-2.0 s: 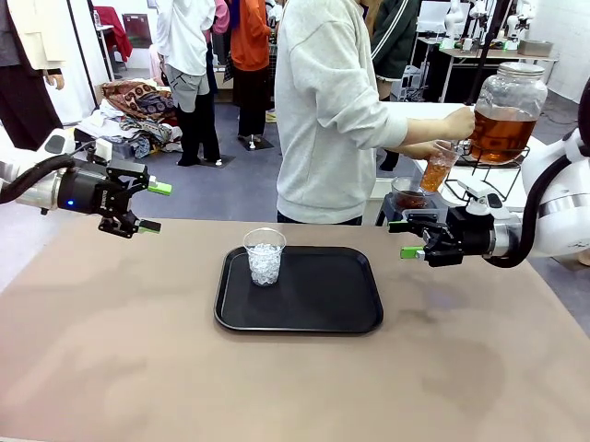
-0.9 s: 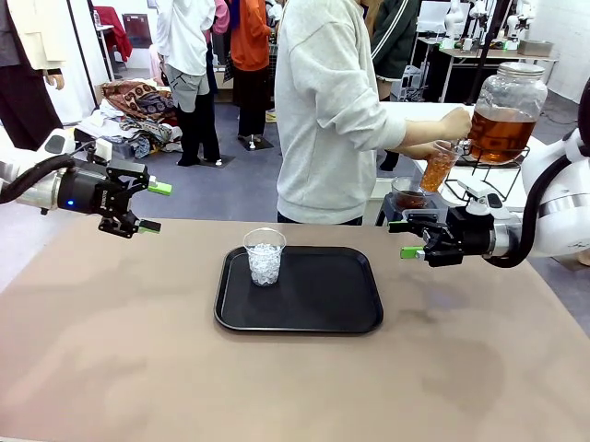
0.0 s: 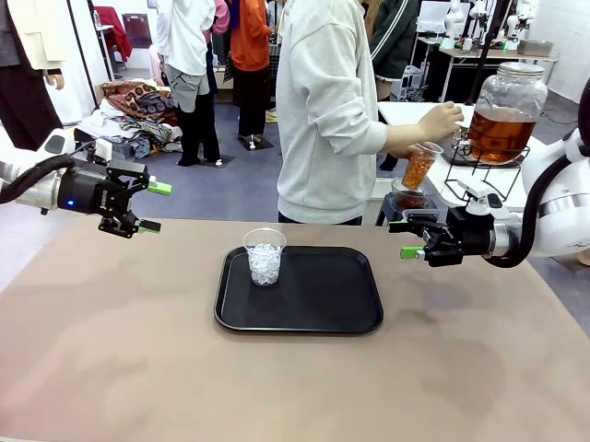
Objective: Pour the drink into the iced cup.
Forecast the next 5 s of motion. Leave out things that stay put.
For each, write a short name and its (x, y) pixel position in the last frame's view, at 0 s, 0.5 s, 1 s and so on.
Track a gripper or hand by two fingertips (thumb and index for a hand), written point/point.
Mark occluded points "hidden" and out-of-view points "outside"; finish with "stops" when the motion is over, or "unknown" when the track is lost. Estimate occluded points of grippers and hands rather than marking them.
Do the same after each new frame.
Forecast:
plastic cup of iced tea: (419, 166) (418, 135) (434, 115) (451, 118) (457, 124) stops
hand on the left: (454, 110)/(462, 111) (425, 126)/(431, 128) (409, 146)/(413, 150) (386, 186)/(383, 192) (379, 201)/(374, 205) (369, 209)/(364, 214) (354, 218)/(348, 222) (351, 219)/(344, 223) (340, 220)/(333, 224) (325, 220)/(318, 225) (298, 219)/(292, 225)
hand on the right: (418, 152)/(431, 147) (420, 122)/(429, 117) (438, 105)/(445, 99) (454, 109)/(460, 103) (458, 114)/(466, 108) (442, 123)/(452, 120) (397, 152)/(397, 157) (389, 173)/(383, 178) (383, 183)/(382, 189) (377, 193)/(380, 199) (365, 210)/(369, 216)

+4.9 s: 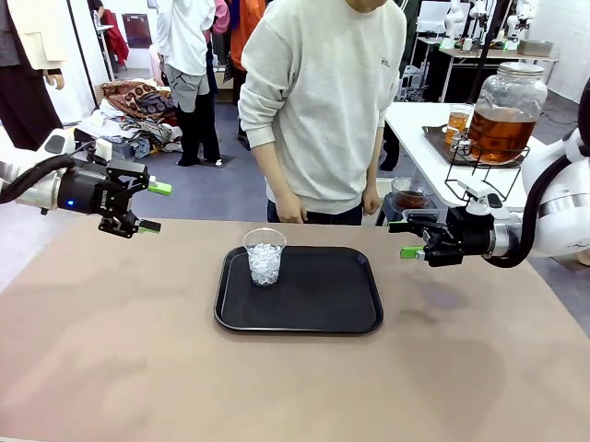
hand on the left: (305, 218)/(300, 225) (271, 221)/(264, 227) (260, 222)/(253, 228) (249, 223)/(242, 229) (246, 222)/(240, 229) stops
hand on the right: (366, 208)/(370, 214) (361, 219)/(366, 225) (345, 208)/(350, 209) (329, 196)/(335, 194) (314, 203)/(309, 210) (299, 210)/(284, 225) (292, 214)/(272, 233) stops
robot's left gripper: (170, 193)/(160, 227) (170, 193)/(160, 227) (170, 193)/(160, 227) (170, 193)/(160, 227) (170, 193)/(160, 227) (170, 193)/(160, 227) (170, 193)/(160, 227) (170, 193)/(160, 227) (170, 193)/(160, 227) (171, 192)/(162, 225) (168, 206)/(166, 219)

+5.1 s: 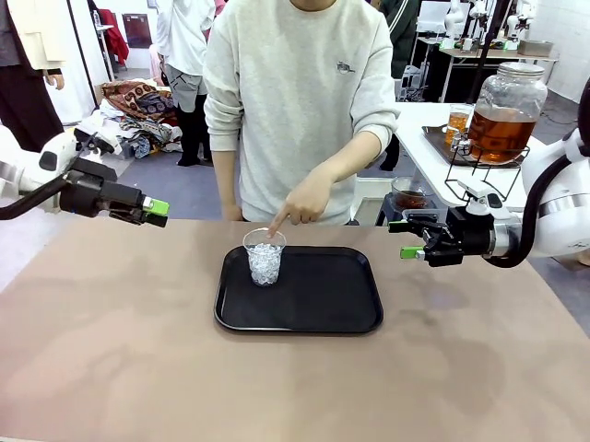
hand on the right: (289, 215)/(268, 235) (288, 215)/(267, 236) (288, 215)/(267, 236) (287, 214)/(267, 234) (286, 212)/(267, 231) (286, 210)/(267, 230) (285, 210)/(267, 230) (284, 211)/(265, 230) (284, 211)/(265, 230) (299, 213)/(286, 229) (337, 217)/(337, 225)
robot's left gripper: (167, 210)/(166, 221) (165, 215)/(166, 224) (169, 224)/(173, 221) (185, 247)/(192, 225) (185, 247)/(192, 225) (187, 248)/(193, 224) (204, 253)/(206, 227) (213, 263)/(215, 237) (213, 263)/(215, 237) (218, 265)/(221, 240) (228, 270)/(231, 244)

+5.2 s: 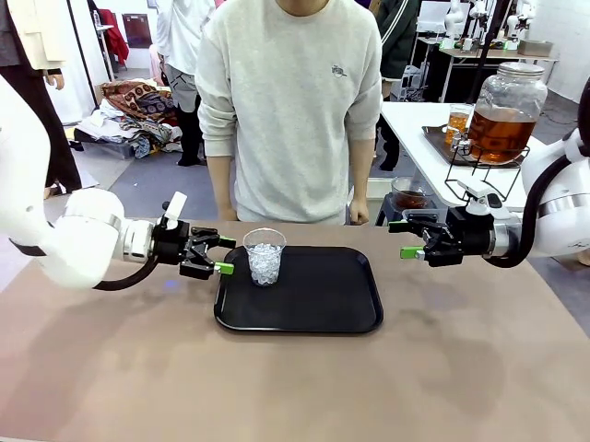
clear plastic cup of ice: (265, 258) (265, 258) (265, 258) (265, 258) (265, 258) (265, 258) (265, 258) (265, 258) (266, 253) (268, 240) (273, 221)
robot's left gripper: (232, 270)/(235, 245) (240, 269)/(242, 245) (246, 269)/(248, 246) (250, 271)/(252, 247) (256, 273)/(259, 249) (261, 271)/(264, 248) (267, 269)/(270, 246) (271, 269)/(274, 246) (275, 268)/(277, 249) (278, 265)/(279, 250) (284, 232)/(284, 217)

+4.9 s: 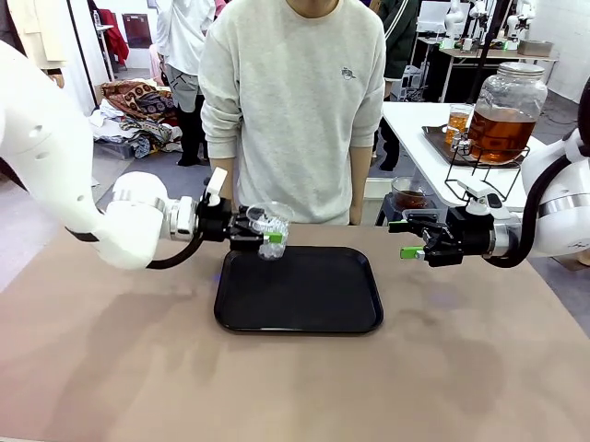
clear plastic cup of ice: (270, 230) (278, 201) (278, 197) stops
hand on the left: (241, 223)/(235, 230) (250, 221)/(245, 228) (264, 218)/(257, 225) (286, 162)/(276, 173) (300, 139)/(282, 151) (302, 162)/(272, 174) (302, 177)/(266, 188) stops
hand on the right: (350, 225)/(354, 231) (359, 224)/(363, 230) (366, 222)/(371, 228) (368, 221)/(372, 228) (369, 220)/(373, 227) (368, 219)/(372, 225) (366, 218)/(370, 224) (363, 219)/(367, 223) (359, 219)/(364, 223) (362, 220)/(367, 224) (369, 221)/(374, 225)
robot's left gripper: (282, 241)/(283, 226) (292, 204)/(291, 191) stops

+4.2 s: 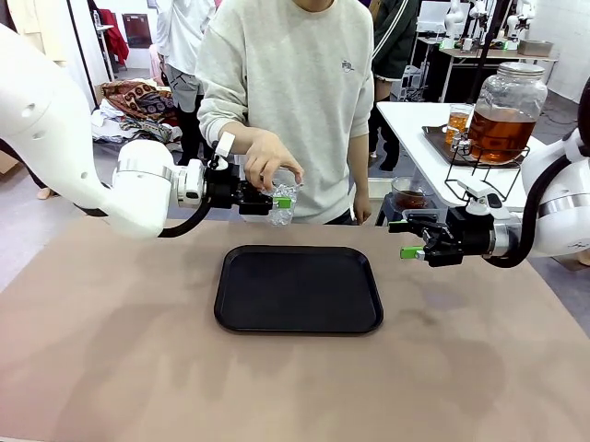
clear plastic cup of ice: (279, 197) (279, 196) (278, 196) (277, 195) (279, 192) (281, 191) (280, 190) (288, 190) (327, 178) (373, 164) (416, 156)
hand on the left: (301, 177)/(268, 188) (301, 176)/(268, 188) (301, 175)/(267, 187) (301, 174)/(267, 186) (303, 172)/(268, 184) (304, 171)/(270, 183) (304, 170)/(269, 183) (308, 170)/(279, 183) (344, 160)/(327, 168) (387, 147)/(385, 148) (434, 134)/(443, 128)
hand on the right: (358, 219)/(362, 223) (365, 220)/(370, 224) (372, 221)/(377, 225) (377, 222)/(383, 227) (376, 222)/(381, 227) (375, 222)/(381, 227) (372, 221)/(378, 227) (372, 221)/(378, 226) (381, 199)/(389, 200) (393, 171)/(403, 168) (409, 154)/(421, 147)
robot's left gripper: (291, 204)/(291, 191) (291, 204)/(291, 191) (291, 204)/(291, 191) (283, 207)/(283, 188) (256, 211)/(256, 194) (218, 237)/(221, 216) (199, 244)/(203, 220) stops

